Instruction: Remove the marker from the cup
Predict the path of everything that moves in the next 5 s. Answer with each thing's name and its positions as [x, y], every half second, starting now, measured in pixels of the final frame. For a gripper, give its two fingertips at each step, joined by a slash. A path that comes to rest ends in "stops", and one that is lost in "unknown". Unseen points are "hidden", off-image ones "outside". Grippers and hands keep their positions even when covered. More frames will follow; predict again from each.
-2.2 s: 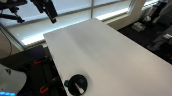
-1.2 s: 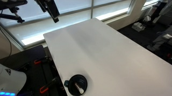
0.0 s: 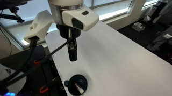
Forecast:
white marker with orange cap: [79, 88] [79, 88] [79, 88] [79, 88] [79, 88] [79, 88] [79, 88] hidden hidden [85, 88] [85, 88]
dark teal cup: [77, 85] [77, 85] [77, 85] [77, 85] [77, 85] [77, 85] [77, 85] [77, 86] [78, 87] [83, 88] [82, 87]
gripper: [75, 60]/[73, 46] [75, 60]/[73, 46] [88, 63]/[88, 49] [83, 82]/[87, 66] [75, 86]/[82, 71] [78, 86]/[83, 76] [79, 87]/[83, 79] [78, 90]/[81, 83] [81, 89]/[82, 86] [81, 88]/[81, 87] [80, 92]/[81, 82]

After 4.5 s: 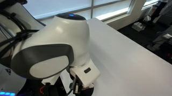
white marker with orange cap: [85, 88] [85, 88] hidden hidden [85, 85] [83, 82] [81, 75] [78, 66] [71, 54] [69, 49] [69, 51]
dark teal cup: [83, 88] [82, 87] [82, 85] [83, 86] [84, 86] [81, 85] [79, 84] stops
gripper: [81, 88]/[81, 87] [80, 92]/[81, 82] [85, 90]/[84, 79] [86, 85]/[85, 82] [86, 85]/[85, 82] [84, 83]/[83, 80] [83, 75]/[82, 72] [79, 68]/[78, 65] [71, 54]/[70, 51] [70, 47]/[69, 45] [71, 52]/[70, 50]

